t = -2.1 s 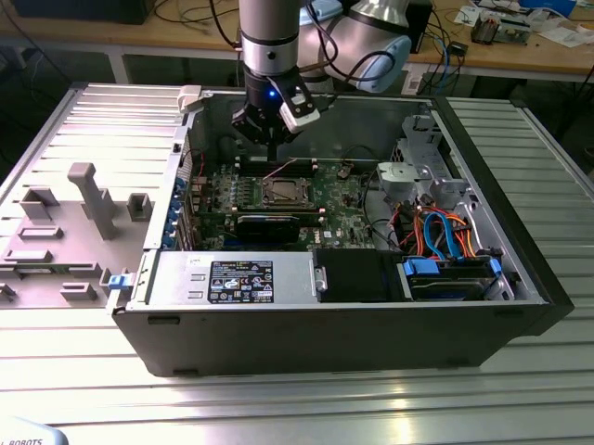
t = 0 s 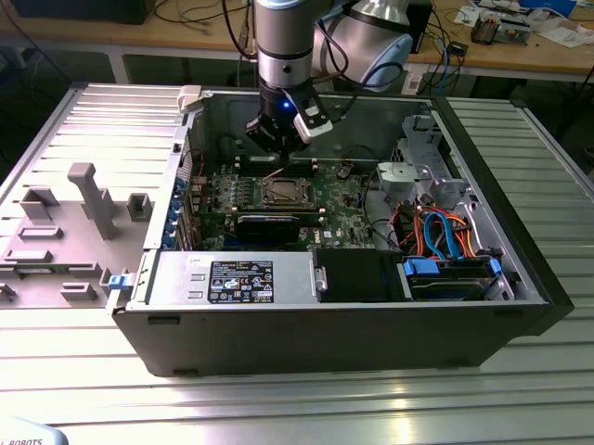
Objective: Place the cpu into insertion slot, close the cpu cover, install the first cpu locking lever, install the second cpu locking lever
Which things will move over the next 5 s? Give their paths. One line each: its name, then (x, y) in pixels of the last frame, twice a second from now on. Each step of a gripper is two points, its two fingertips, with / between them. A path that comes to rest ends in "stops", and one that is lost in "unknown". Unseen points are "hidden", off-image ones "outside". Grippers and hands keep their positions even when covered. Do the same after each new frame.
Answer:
gripper: (284, 166)/(284, 166) (286, 167)/(285, 167) (287, 169)/(287, 169) (290, 171)/(290, 171) (290, 171)/(290, 171) (290, 171)/(290, 171) (292, 171)/(291, 171) (292, 172)/(292, 172) stops

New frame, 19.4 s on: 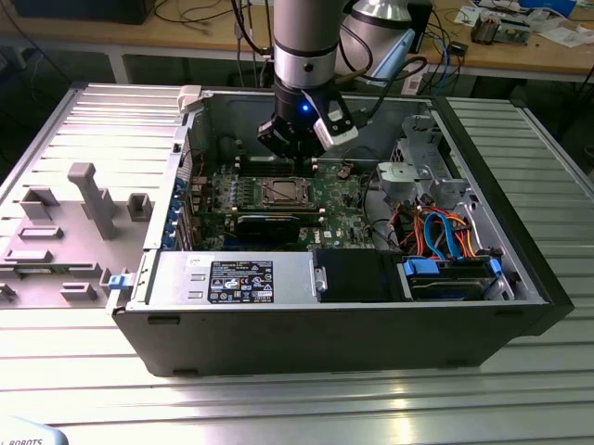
gripper: (298, 173)/(298, 173) (298, 173)/(298, 173) (298, 174)/(298, 174) (298, 174)/(298, 174) (299, 173)/(298, 173) (296, 171)/(296, 171) (290, 180)/(289, 180) stops

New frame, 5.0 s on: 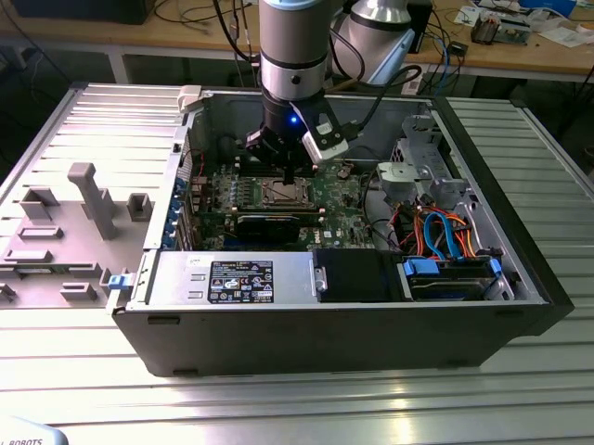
gripper: (289, 182)/(289, 182) (289, 182)/(289, 182) (289, 182)/(289, 182) (287, 184)/(287, 184) (287, 184)/(286, 184) (287, 184)/(286, 184) (287, 184)/(286, 184) (284, 189)/(284, 189) (279, 190)/(278, 190) (276, 193)/(276, 193) (273, 197)/(273, 197)

